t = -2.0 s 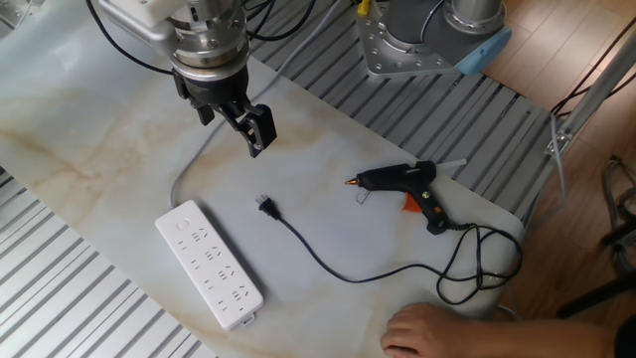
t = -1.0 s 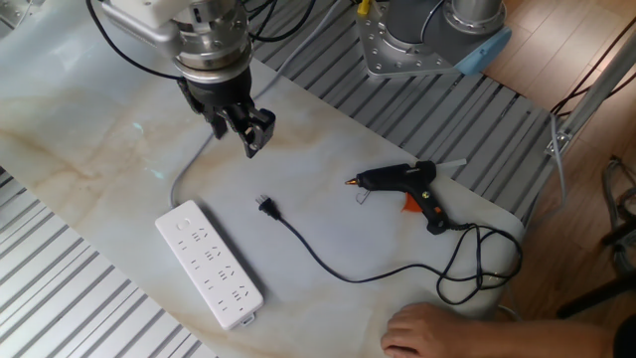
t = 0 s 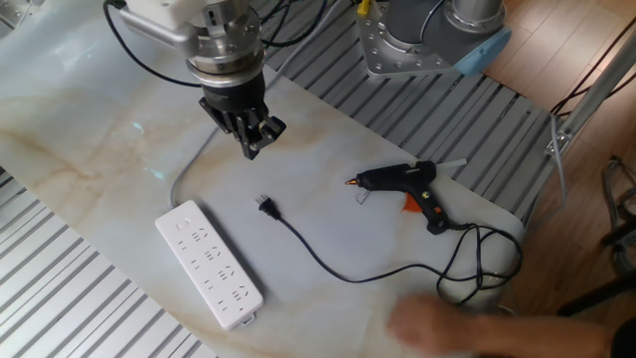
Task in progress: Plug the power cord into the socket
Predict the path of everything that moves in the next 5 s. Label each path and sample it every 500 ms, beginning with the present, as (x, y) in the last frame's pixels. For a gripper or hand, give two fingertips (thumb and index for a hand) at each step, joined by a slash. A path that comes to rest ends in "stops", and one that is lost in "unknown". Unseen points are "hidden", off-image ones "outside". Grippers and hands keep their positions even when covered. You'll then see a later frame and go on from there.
black power cord plug: (269, 207) (271, 208) (281, 214) (283, 211) (278, 193) (283, 185) (305, 213) (306, 203) (303, 182) (310, 221) (285, 192)
human hand: (396, 338)/(388, 324) (380, 287)/(377, 280) (384, 298)/(380, 291) (384, 303)/(379, 296) (379, 280)/(372, 272) (376, 275)/(375, 266) (380, 302)/(376, 294) (377, 306)/(374, 298) (373, 284)/(372, 276) (377, 313)/(373, 308) (378, 270)/(374, 263)
gripper: (253, 153)/(252, 153) (265, 155)/(264, 154) (281, 155)/(280, 155) (289, 155)/(289, 155) (291, 153)/(291, 152) (289, 152)/(289, 152) (279, 151)/(278, 151) (286, 139)/(285, 139) (290, 158)/(281, 154) (291, 203)/(281, 199) (298, 208)/(283, 204)

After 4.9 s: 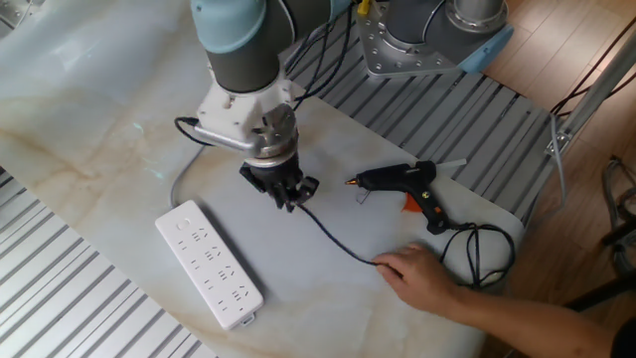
black power cord plug: (285, 193) (284, 190) (294, 212) (297, 224) (287, 212) (296, 214) (298, 216) (297, 216) (299, 212) (301, 209) (303, 208)
human hand: (379, 267)/(375, 261) (376, 279)/(369, 273) (378, 299)/(371, 297) (384, 300)/(377, 300) (395, 271)/(390, 266) (373, 211)/(370, 204) (358, 179)/(356, 173) (349, 169)/(348, 164) (342, 159)/(337, 157) (335, 148)/(327, 150) (333, 148)/(324, 150)
gripper: (295, 209)/(282, 204) (302, 198)/(286, 196) (303, 190)/(282, 193) (301, 197)/(281, 202) (301, 200)/(280, 206) (299, 202)/(278, 208) (296, 201)/(275, 207) (293, 195)/(272, 201) (297, 193)/(276, 199) (304, 195)/(283, 201) (308, 197)/(286, 203)

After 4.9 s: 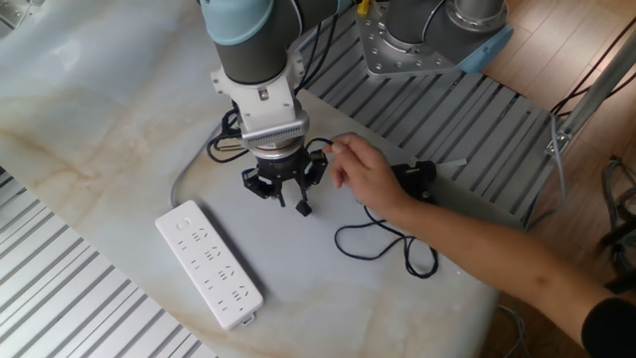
black power cord plug: (303, 208) (301, 211) (301, 214) (307, 219) (313, 225) (310, 228) (301, 231) (297, 225) (289, 216) (302, 208) (303, 210)
human hand: (333, 147)/(324, 149) (333, 152)/(324, 153) (337, 162)/(329, 162) (360, 200)/(351, 197) (383, 237)/(374, 233) (360, 259)/(359, 251) (307, 268)/(318, 258) (311, 271)/(314, 261) (332, 249)/(327, 242) (333, 218)/(332, 210) (322, 205)/(321, 196)

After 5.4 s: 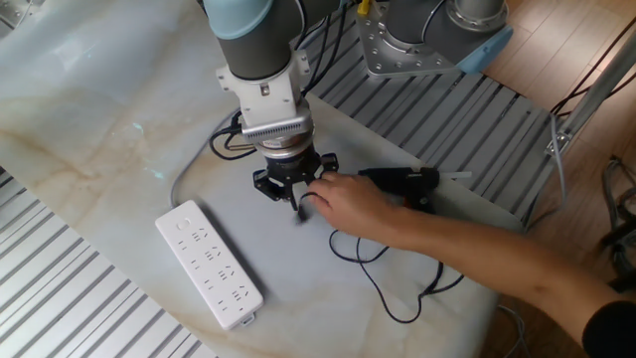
black power cord plug: (301, 215) (304, 211) (306, 208) (305, 206) (304, 204) (305, 209) (304, 209) (300, 207) (296, 206) (287, 207) (274, 210)
human hand: (312, 199)/(309, 188) (312, 193)/(314, 184) (310, 190)/(316, 181) (308, 191)/(314, 180) (307, 190)/(314, 180) (308, 191)/(315, 180) (314, 200)/(319, 190) (346, 252)/(346, 241) (379, 304)/(373, 291) (393, 324)/(386, 313) (406, 340)/(399, 333)
gripper: (319, 201)/(298, 206) (319, 204)/(298, 209) (319, 208)/(298, 212) (319, 209)/(298, 213) (318, 209)/(298, 212) (318, 209)/(298, 212) (318, 209)/(299, 213) (311, 210)/(303, 211) (302, 209)/(301, 209) (289, 209)/(289, 209) (277, 212)/(276, 212)

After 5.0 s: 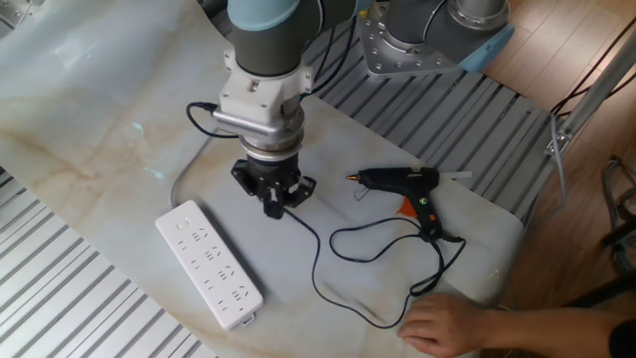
black power cord plug: (274, 210) (269, 211) (262, 213) (271, 215) (273, 216) (270, 218) (269, 218) (269, 219) (263, 229) (250, 251) (241, 269)
gripper: (277, 213)/(276, 212) (268, 218)/(267, 218) (266, 215)/(265, 215) (278, 219)/(277, 219) (278, 218)/(278, 218) (273, 225)/(273, 224) (275, 220)/(275, 219) (275, 223)/(275, 223) (267, 235)/(267, 235) (252, 253)/(251, 253) (242, 273)/(241, 273)

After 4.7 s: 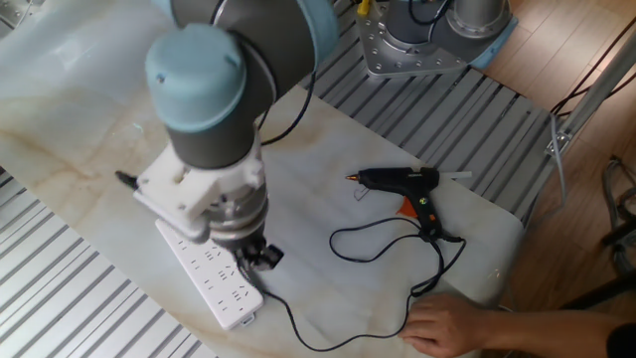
black power cord plug: (244, 262) (238, 273) (236, 278) (234, 283) (227, 289) (218, 299) (214, 302) (211, 304) stops
gripper: (249, 261)/(248, 260) (242, 275)/(242, 274) (251, 276)/(250, 276) (243, 286)/(242, 285) (233, 292)/(233, 292) (226, 300)/(225, 299) (222, 301)/(221, 301) (219, 303)/(219, 303) stops

